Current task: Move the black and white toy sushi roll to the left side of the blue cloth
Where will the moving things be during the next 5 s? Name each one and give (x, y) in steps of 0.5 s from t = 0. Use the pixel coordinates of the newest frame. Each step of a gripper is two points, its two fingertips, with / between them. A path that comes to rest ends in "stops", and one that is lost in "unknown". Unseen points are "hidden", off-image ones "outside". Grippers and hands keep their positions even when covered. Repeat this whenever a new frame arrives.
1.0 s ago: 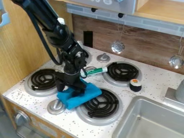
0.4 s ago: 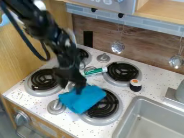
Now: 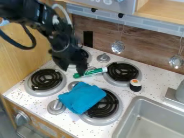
black and white toy sushi roll: (135, 85) (135, 85) (135, 85) (135, 85) (135, 85) (135, 85) (133, 84) (129, 83) (116, 73) (98, 64) (82, 64)
black robot gripper: (65, 70)/(82, 75) (84, 73)/(103, 79) (114, 76)/(134, 83) (119, 77)/(138, 84) (122, 80)/(139, 86) (124, 82)/(140, 88) (125, 83)/(139, 88) (122, 83)/(135, 87) (110, 73)/(122, 76) (92, 64)/(104, 67) (77, 64)/(88, 66)

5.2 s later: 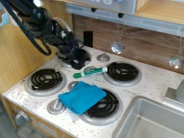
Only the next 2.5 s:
black and white toy sushi roll: (76, 64) (67, 74) (52, 83) (51, 88) (53, 90) (56, 92)
black robot gripper: (71, 64)/(82, 67) (62, 75)/(73, 77) (47, 83)/(58, 86) (46, 88)/(57, 90) (48, 89)/(60, 90) (51, 91)/(64, 90)

